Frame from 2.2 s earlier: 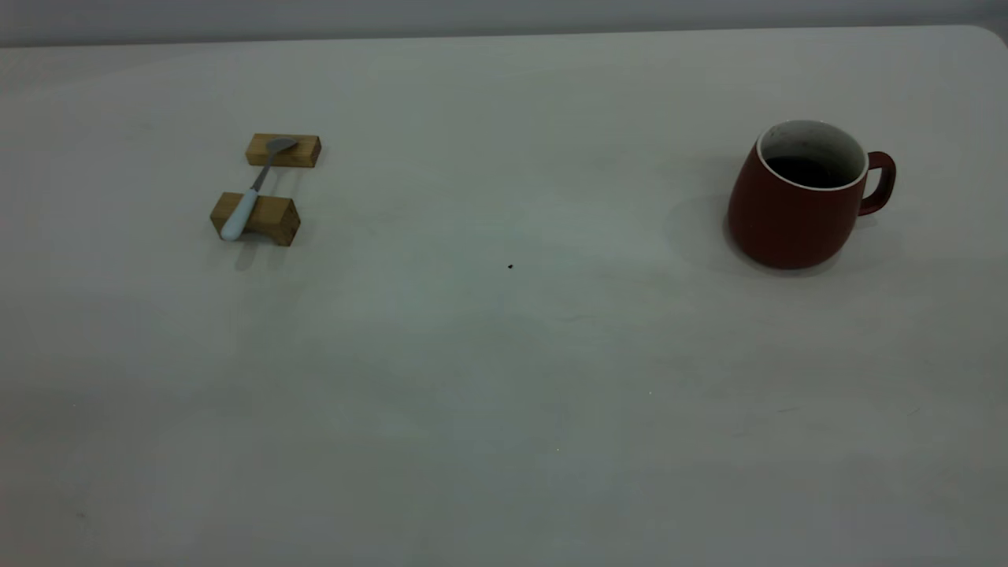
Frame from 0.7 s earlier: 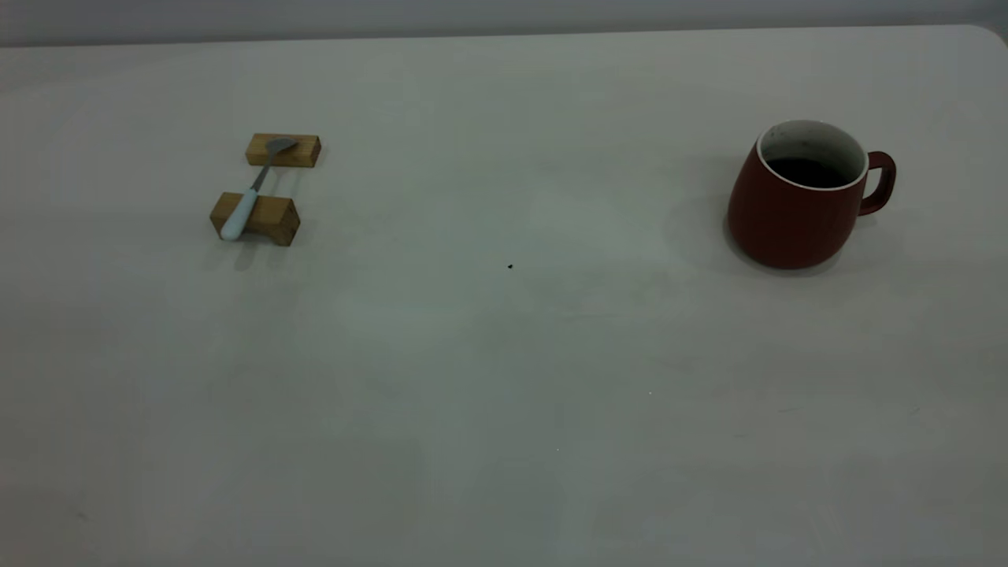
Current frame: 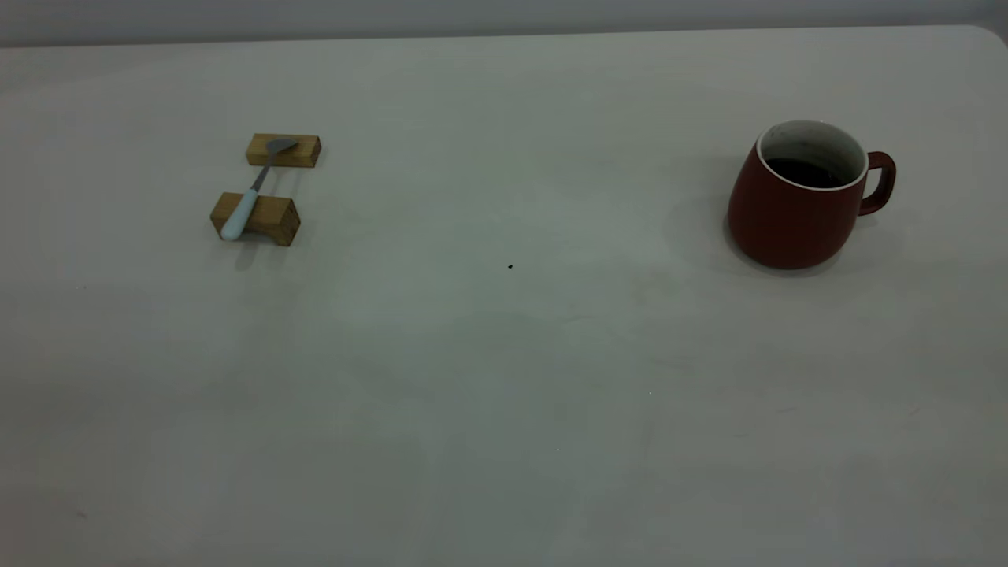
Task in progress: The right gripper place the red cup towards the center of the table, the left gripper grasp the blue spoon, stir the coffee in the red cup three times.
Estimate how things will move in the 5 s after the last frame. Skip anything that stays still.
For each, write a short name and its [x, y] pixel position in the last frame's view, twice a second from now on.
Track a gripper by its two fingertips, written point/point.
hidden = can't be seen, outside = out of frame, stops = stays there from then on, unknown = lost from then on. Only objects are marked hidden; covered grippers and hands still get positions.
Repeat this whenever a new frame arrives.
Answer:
red cup of coffee: [803, 194] [803, 194] [803, 194] [803, 194] [803, 194] [803, 194] [794, 194] [740, 200] [623, 215] [554, 217] [547, 217]
robot's right gripper: outside outside outside outside [1006, 92]/outside [924, 163]/[930, 103] [871, 203]/[864, 148] [803, 223]/[795, 169] [674, 241]/[679, 186] [580, 232]/[602, 184] outside

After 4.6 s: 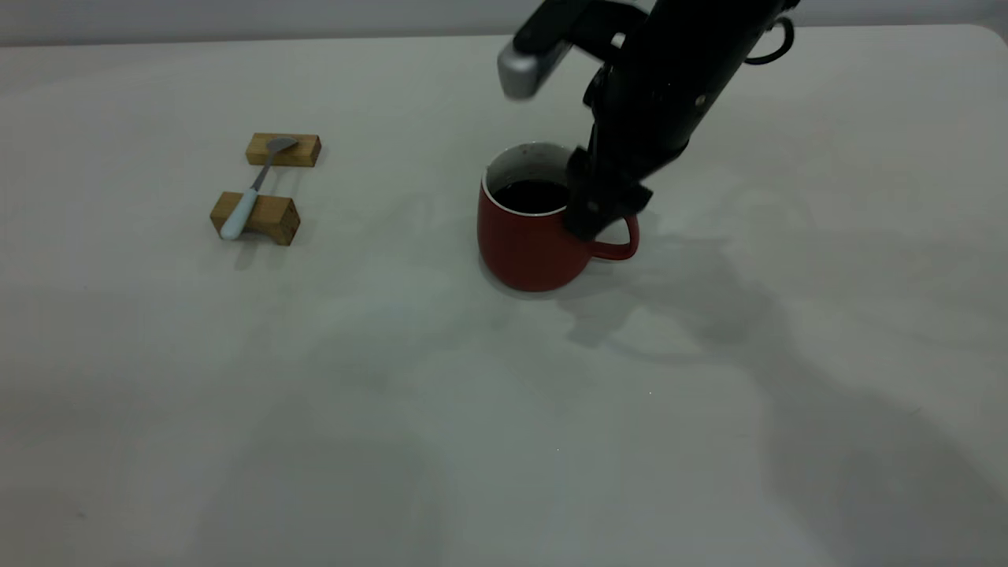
robot's left gripper: outside outside outside outside outside outside outside outside outside [4, 130]/[99, 124] [167, 187]/[240, 188]
robot's right gripper: [578, 228]/[603, 182] outside outside outside outside outside stops

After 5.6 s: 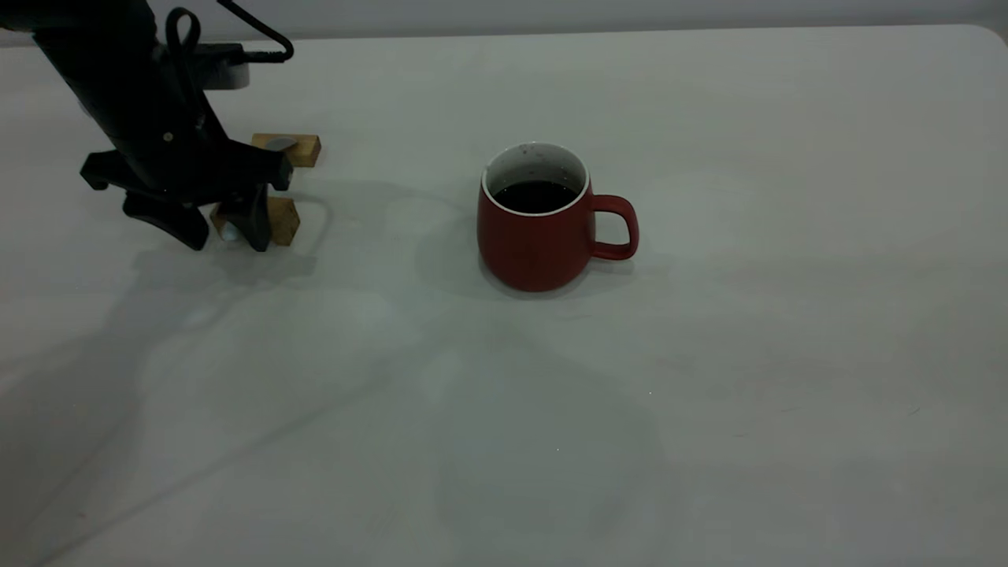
blue-handled spoon: [255, 191] [251, 188] [288, 92] [447, 67] [526, 104] [533, 140] [547, 149] [551, 153] [535, 151] [520, 148] [550, 146]
robot's left gripper: [204, 240]/[266, 241] [231, 232]/[249, 233] [295, 97]/[314, 82] outside [552, 39]/[554, 26] [563, 95]/[562, 81] [563, 126]/[563, 112] [573, 135]/[575, 123] [565, 102]/[566, 86] [548, 130]/[551, 116] [576, 97]/[578, 82]

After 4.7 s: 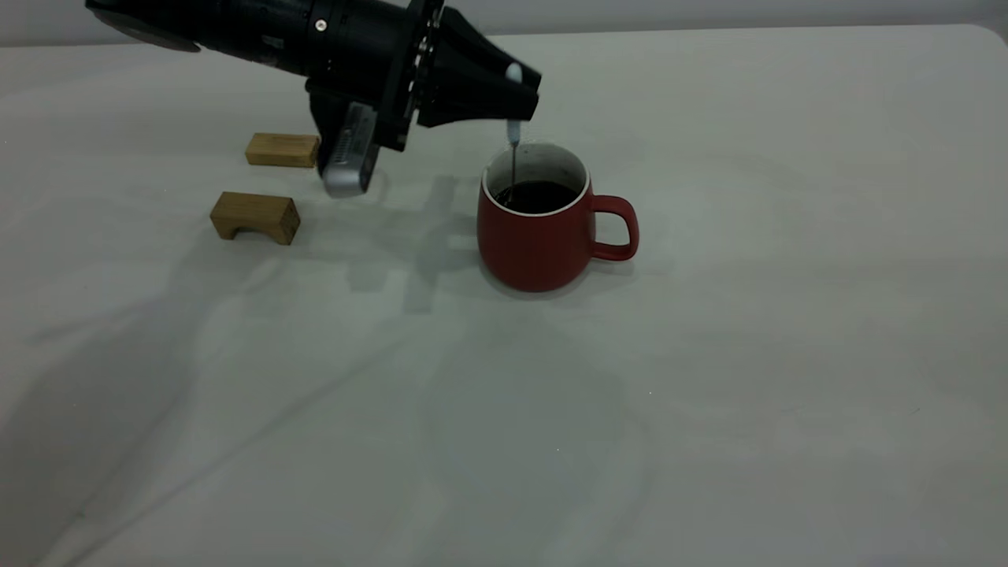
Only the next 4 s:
blue-handled spoon: [513, 146] [553, 157] [537, 178] [560, 164] [573, 181] stops
robot's left gripper: [535, 104]/[538, 89] [573, 142]/[577, 126] [551, 160]/[564, 121] [406, 122]/[463, 66] outside outside outside outside outside

